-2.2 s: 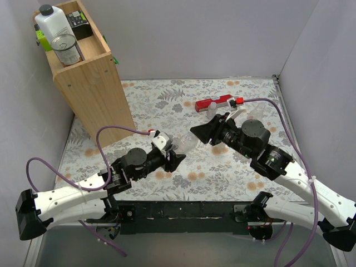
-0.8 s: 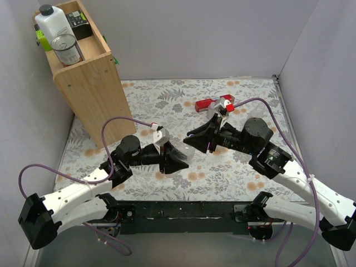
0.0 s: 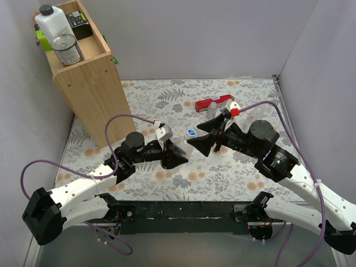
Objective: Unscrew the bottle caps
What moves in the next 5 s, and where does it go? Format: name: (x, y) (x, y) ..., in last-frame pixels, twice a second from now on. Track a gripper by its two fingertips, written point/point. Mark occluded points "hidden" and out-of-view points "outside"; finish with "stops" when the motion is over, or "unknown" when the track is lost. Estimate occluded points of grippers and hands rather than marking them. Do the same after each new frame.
large clear plastic bottle: (180, 148) (175, 135) (174, 136) (174, 138) (174, 139) (175, 141) (179, 149) (182, 157) (181, 153) (176, 142) (175, 142)
blue and white bottle cap: (191, 133) (181, 121) (181, 120) (181, 120) hidden hidden hidden (187, 136) (186, 132) (180, 120) (180, 120)
robot's left gripper: (186, 154)/(188, 159) (175, 143)/(180, 147) (174, 143)/(179, 146) (174, 143)/(179, 147) (174, 144)/(179, 147) (175, 145)/(180, 148) (182, 148)/(185, 152) (188, 161)/(188, 167) (186, 156)/(188, 161) (179, 145)/(183, 148) (178, 145)/(182, 149)
robot's right gripper: (187, 139)/(196, 126) (186, 127)/(196, 123) (180, 126)/(188, 123) (176, 125)/(184, 123) (174, 123)/(182, 121) (174, 122)/(179, 121) (178, 125)/(181, 121) (183, 141)/(182, 135) (187, 143)/(190, 127) (186, 126)/(192, 122) (179, 125)/(185, 122)

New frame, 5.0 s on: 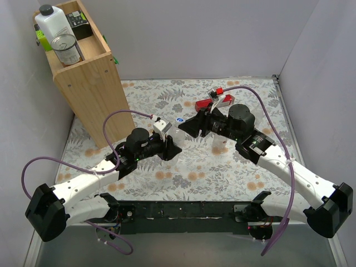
large clear plastic bottle: (175, 142) (175, 142) (175, 143) (176, 143) (182, 152) (184, 155) (180, 146) (178, 144) (178, 143) (180, 145) (180, 146)
blue and white bottle cap: (180, 120) (179, 121) hidden hidden hidden (188, 134) (184, 124) (182, 122) (182, 121) hidden hidden
robot's left gripper: (177, 145)/(182, 149) (177, 146)/(181, 149) (178, 147)/(182, 150) (178, 147)/(182, 151) (188, 159)/(189, 164) (188, 161)/(189, 166) (182, 149)/(185, 153) (180, 148)/(184, 152) (180, 148)/(184, 152) (182, 151)/(186, 154) (182, 151)/(186, 155)
robot's right gripper: (179, 125)/(185, 121) (176, 124)/(183, 120) (171, 123)/(178, 120) (171, 122)/(175, 119) (178, 133)/(179, 129) (186, 141)/(186, 128) (186, 127)/(191, 121) (180, 127)/(187, 123) (178, 126)/(185, 123) (176, 126)/(182, 122) (177, 125)/(182, 123)

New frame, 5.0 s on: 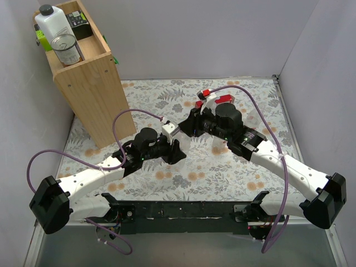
large clear plastic bottle: (180, 146) (187, 151) (186, 152) (173, 139) (154, 126) (156, 127) (158, 128) (161, 129) (167, 132) (174, 139) (177, 143)
blue and white bottle cap: hidden hidden (200, 121) (203, 118) hidden hidden hidden hidden (190, 132) stops
robot's left gripper: (182, 151)/(186, 155) (191, 154)/(193, 158) (193, 165)/(194, 170) (173, 137)/(177, 140) (157, 127)/(162, 129) (159, 128)/(164, 130) (161, 130)/(167, 133) (164, 132)/(169, 135) (169, 134)/(174, 137) (177, 144)/(181, 147) (180, 146)/(183, 150)
robot's right gripper: (177, 125)/(182, 123) (188, 128)/(191, 123) (192, 127)/(193, 122) (196, 119)/(200, 115) (186, 135)/(191, 132) (185, 136)/(191, 134) (188, 133)/(193, 132) (186, 132)/(197, 129) (190, 112)/(201, 109) (189, 109)/(198, 103) (176, 120)/(184, 114)

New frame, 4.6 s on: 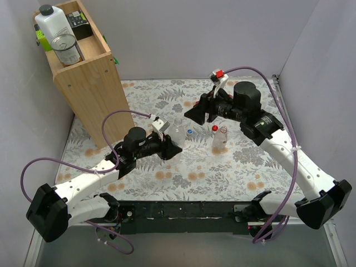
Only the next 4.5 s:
large clear plastic bottle: (176, 141) (177, 143) (181, 143) (193, 141) (195, 140) (193, 141) (191, 140) (190, 130) (185, 114) (178, 110)
blue and white bottle cap: (190, 132) (190, 132) (190, 132) (190, 132) hidden hidden hidden hidden (183, 145) (182, 149)
robot's left gripper: (178, 145)/(182, 149) (180, 146)/(183, 150) (180, 147)/(183, 151) (171, 138)/(184, 149) (154, 127)/(171, 133) (155, 127)/(172, 133) (155, 128)/(172, 133) (148, 126)/(165, 129) (137, 119)/(156, 122) (131, 116)/(150, 118)
robot's right gripper: (185, 113)/(193, 107) (175, 121)/(182, 115) (174, 126)/(177, 124) (189, 125)/(193, 122) (191, 124)/(196, 122) (188, 127)/(193, 125) (184, 134)/(198, 126) (184, 125)/(200, 116) (218, 109)/(237, 105) (233, 114)/(253, 113)

